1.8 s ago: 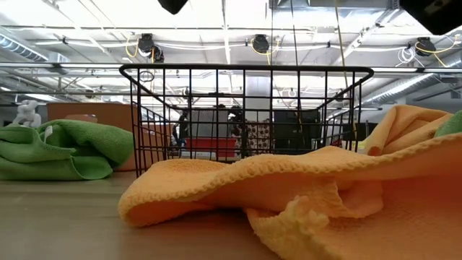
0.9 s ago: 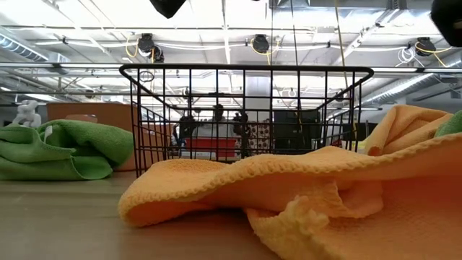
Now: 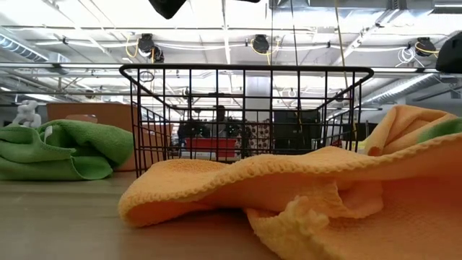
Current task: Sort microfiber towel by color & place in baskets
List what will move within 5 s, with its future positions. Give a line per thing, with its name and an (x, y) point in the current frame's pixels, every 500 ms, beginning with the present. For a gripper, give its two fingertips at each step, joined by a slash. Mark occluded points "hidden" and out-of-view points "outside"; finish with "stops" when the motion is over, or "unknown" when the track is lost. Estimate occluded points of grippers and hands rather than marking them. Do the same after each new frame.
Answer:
green microfiber towel: (446, 136) (443, 132) (420, 19) (380, 3) (338, 3) (296, 3) (293, 2) (295, 1) hidden hidden (298, 1)

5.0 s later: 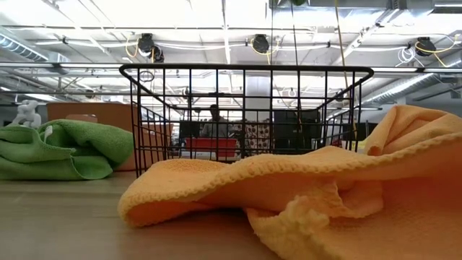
green microfiber towel: (298, 1) hidden hidden hidden (160, 9) (154, 45) (143, 85) (130, 112) (134, 123) hidden hidden
robot's left gripper: outside outside outside outside outside (122, 50)/(123, 50) (129, 95)/(130, 95) (108, 118)/(110, 119) (108, 120)/(117, 123) (115, 115)/(121, 118) (116, 104)/(123, 112)

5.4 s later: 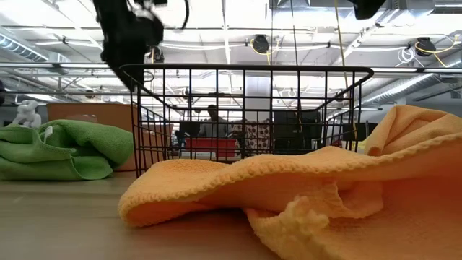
green microfiber towel with white tag: (61, 151) (61, 151) (61, 151) (61, 152) (60, 158) (61, 157) (61, 132) (64, 90) (93, 42) (132, 15) (161, 5)
robot's left gripper: (132, 91)/(139, 90) (100, 62)/(88, 42) (42, 107)/(8, 113) (74, 124)/(48, 146) (66, 159)/(32, 187) (62, 174)/(53, 182) (65, 137)/(64, 138) (78, 46)/(77, 45) outside outside outside
robot's right gripper: outside outside outside outside outside/(309, 2) outside/(309, 2) outside/(310, 7) outside/(310, 3) outside outside outside

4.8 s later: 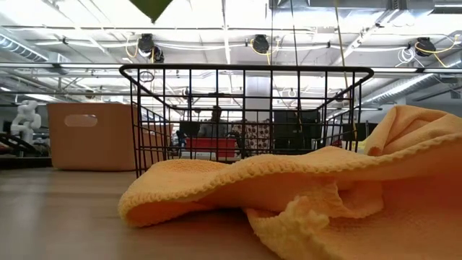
green microfiber towel with white tag: (152, 6) (175, 3) (216, 4) hidden hidden hidden hidden hidden hidden hidden hidden

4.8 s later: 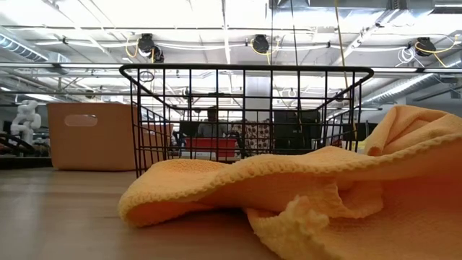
green microfiber towel with white tag: hidden (214, 2) (149, 25) (131, 39) (126, 59) (124, 85) (122, 111) (120, 127) (119, 136) (120, 139) (121, 140)
robot's left gripper: outside outside outside (137, 21)/(137, 21) (134, 43)/(134, 43) (132, 82)/(133, 82) (124, 112)/(125, 113) (124, 114)/(128, 116) (112, 112)/(120, 113) (129, 107)/(133, 108) (133, 130)/(133, 130)

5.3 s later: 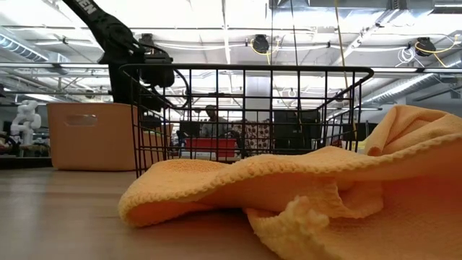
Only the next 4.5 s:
orange microfiber towel: (414, 136) (414, 136) (414, 136) (414, 136) (414, 136) (414, 136) (413, 141) (411, 150) (408, 155) (410, 129)
robot's left gripper: (132, 146)/(133, 147) (141, 125)/(141, 125) (162, 74)/(162, 74) (163, 33)/(163, 32) (155, 44)/(154, 43) outside outside stops
robot's right gripper: outside outside outside (347, 50)/(338, 55) (426, 85)/(405, 78) (432, 117)/(405, 104) (438, 130)/(412, 115) (443, 170)/(420, 152) (431, 187)/(430, 186) (426, 125)/(426, 125)

